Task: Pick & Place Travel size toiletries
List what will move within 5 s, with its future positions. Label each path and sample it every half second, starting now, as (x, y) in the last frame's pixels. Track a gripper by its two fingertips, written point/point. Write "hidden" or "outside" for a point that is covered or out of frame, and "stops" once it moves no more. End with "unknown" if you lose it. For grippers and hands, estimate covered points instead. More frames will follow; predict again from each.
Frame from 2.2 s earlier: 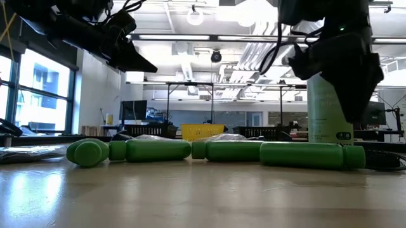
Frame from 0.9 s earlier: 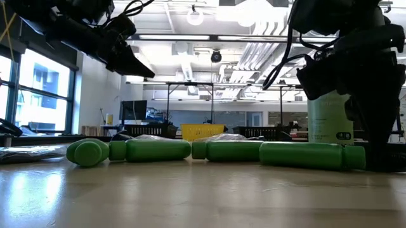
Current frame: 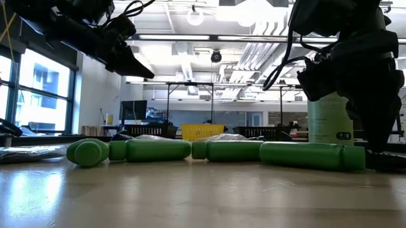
round black brush: (386, 162) (385, 164) (381, 166) (364, 155) (347, 105) (284, 83) (249, 61) (241, 55) (240, 54) (235, 55) (228, 56)
small green bottle: (312, 156) (313, 157) (308, 158) (299, 158) stops
robot's left gripper: (154, 76)/(154, 76) (154, 76)/(154, 76) (154, 76)/(154, 76) (154, 76)/(154, 76) (154, 76)/(154, 76) (154, 76)/(154, 76) (156, 73)/(156, 73) (162, 59)/(164, 58) (170, 72)/(176, 68) (174, 69)/(181, 63) (174, 70)/(181, 61)
robot's right gripper: (379, 145)/(382, 152) (385, 156)/(389, 168) (384, 162)/(386, 167) (389, 160)/(390, 160) (355, 90)/(355, 90) (293, 71)/(293, 71) (260, 57)/(260, 57) (252, 54)/(252, 54) (252, 52)/(252, 52) (249, 50)/(249, 50) (236, 60)/(236, 60)

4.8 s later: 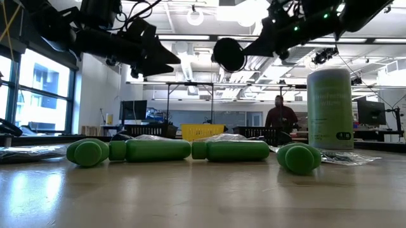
round black brush: (230, 55) (226, 57) (222, 59) (219, 61) (219, 62) (219, 64) stops
robot's left gripper: (174, 69)/(181, 61) (175, 72)/(182, 61) (200, 71)/(206, 62) (203, 71)/(209, 65) (212, 69)/(218, 63) (215, 64)/(218, 60) (215, 64)/(217, 61) (216, 63)/(216, 62) stops
robot's right gripper: (241, 55)/(241, 55) (236, 60)/(236, 60) (231, 61)/(231, 61) (231, 61)/(231, 61) (231, 61)/(231, 61) (231, 63)/(231, 63) (231, 64)/(231, 64) (231, 64)/(231, 64) (231, 64)/(231, 64) (231, 64)/(231, 64) (232, 65)/(234, 67)

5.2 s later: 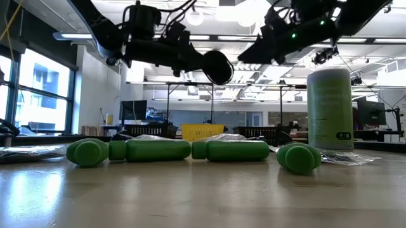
round black brush: (218, 67) (178, 56) (86, 35) (11, 22) hidden hidden hidden hidden hidden hidden hidden
robot's left gripper: (214, 63)/(214, 63) (174, 51)/(174, 49) (89, 28)/(90, 23) outside outside outside outside outside outside outside (81, 87)/(81, 87)
robot's right gripper: (238, 58)/(243, 61) (248, 58)/(254, 59) (242, 64)/(248, 66) (238, 58)/(243, 60) (238, 56)/(243, 57) (244, 63)/(249, 63) (246, 60)/(252, 61) stops

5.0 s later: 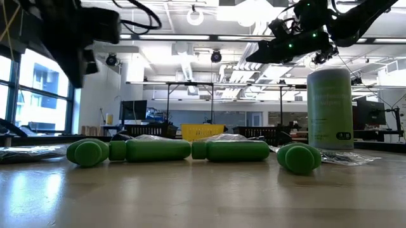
robot's left gripper: (81, 87)/(81, 87) (113, 85)/(113, 85) (127, 92)/(127, 92) (130, 93)/(130, 93) (137, 83)/(137, 83) (147, 69)/(147, 69) stops
robot's right gripper: (246, 60)/(252, 60) (246, 61)/(252, 61) (246, 62)/(252, 63) (242, 59)/(247, 60) (238, 55)/(242, 57) (242, 75)/(243, 79) (242, 67)/(240, 75) (268, 99)/(269, 108) (305, 120)/(307, 129) (324, 140)/(325, 150) (314, 140)/(315, 149)

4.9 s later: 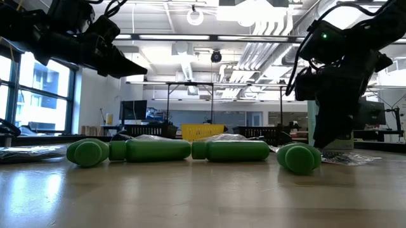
black brush in clear wrapper: (324, 155) (324, 155) (315, 146) (307, 137) (298, 129) (262, 94) (250, 67) (241, 65) (231, 62) (219, 62) (213, 66)
robot's left gripper: (147, 71)/(147, 71) (147, 71)/(147, 71) (147, 71)/(147, 71) (147, 71)/(147, 71) (147, 71)/(147, 71) (147, 71)/(147, 71) (150, 66)/(150, 66) (150, 68)/(151, 66) (149, 69)/(151, 63) (151, 66)/(154, 59) (156, 70)/(159, 64)
robot's right gripper: (315, 140)/(316, 149) (311, 146)/(313, 155) (306, 149)/(305, 157) (306, 152)/(306, 152) (289, 107)/(289, 107) (269, 70)/(269, 70) (261, 50)/(261, 50) (261, 44)/(261, 44) (251, 43)/(251, 43) (230, 47)/(230, 47) (220, 49)/(220, 50)

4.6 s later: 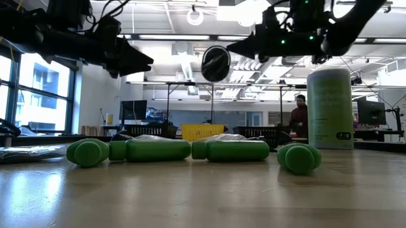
black brush in clear wrapper: (216, 64) (213, 66) (210, 68) (209, 68) (208, 68) (208, 69) (209, 70) (209, 70) (209, 71) (209, 73) (209, 75)
robot's left gripper: (152, 68)/(154, 62) (158, 71)/(161, 65) (177, 75)/(183, 71) (182, 75)/(185, 69) (187, 76)/(190, 71) (202, 75)/(204, 69) (203, 80)/(206, 74) (204, 79)/(205, 74) (204, 78)/(205, 76) (204, 80)/(204, 79) (204, 82)/(204, 81)
robot's right gripper: (227, 48)/(227, 48) (220, 50)/(220, 50) (220, 50)/(220, 50) (219, 52)/(219, 52) (219, 51)/(219, 51) (219, 53)/(219, 53) stops

